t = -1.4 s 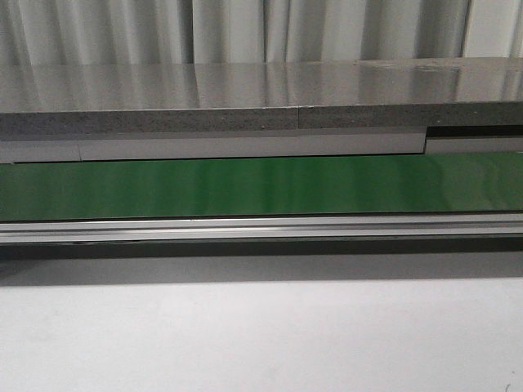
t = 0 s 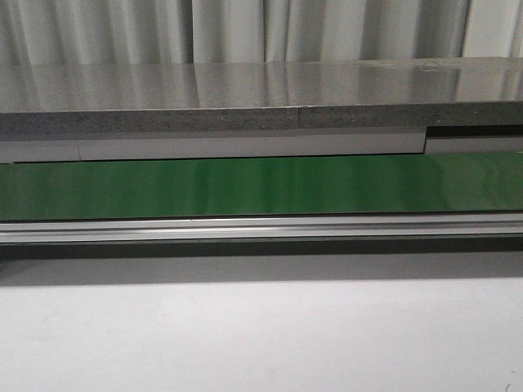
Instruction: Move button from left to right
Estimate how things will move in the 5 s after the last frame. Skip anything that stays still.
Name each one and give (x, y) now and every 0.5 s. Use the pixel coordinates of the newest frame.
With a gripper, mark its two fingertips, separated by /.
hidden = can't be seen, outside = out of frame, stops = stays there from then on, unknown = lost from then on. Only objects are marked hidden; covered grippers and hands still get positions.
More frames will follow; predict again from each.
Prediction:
black push button with yellow cap: hidden hidden hidden hidden hidden hidden hidden hidden hidden (17, 173) (44, 176)

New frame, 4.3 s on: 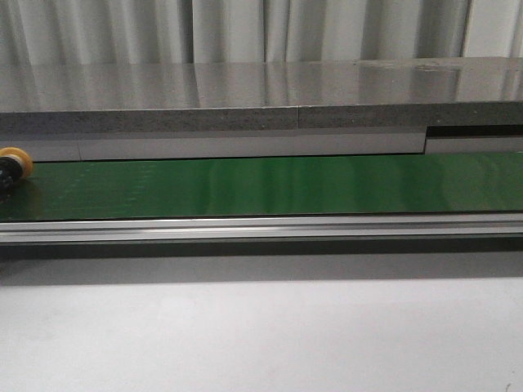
black push button with yellow cap: (7, 171) (33, 175) (62, 177) (97, 176) (135, 176) (169, 175) (204, 174) (239, 173) (277, 172) (318, 171) (355, 171)
robot's right gripper: outside outside outside outside outside outside outside outside (520, 78)/outside (365, 139)/(424, 144) (332, 162)/(385, 163)

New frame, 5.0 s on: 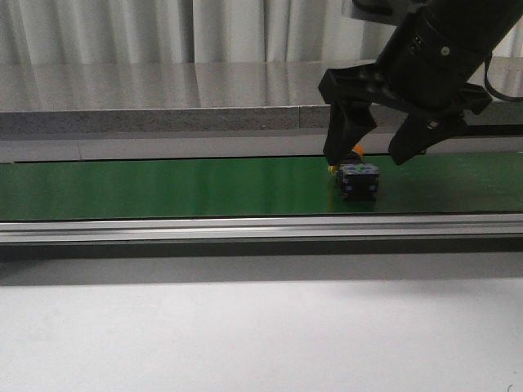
robot's right gripper: (332, 162)/(385, 163) (347, 185)/(382, 182) (481, 71)/(521, 60) outside outside outside outside outside outside outside outside

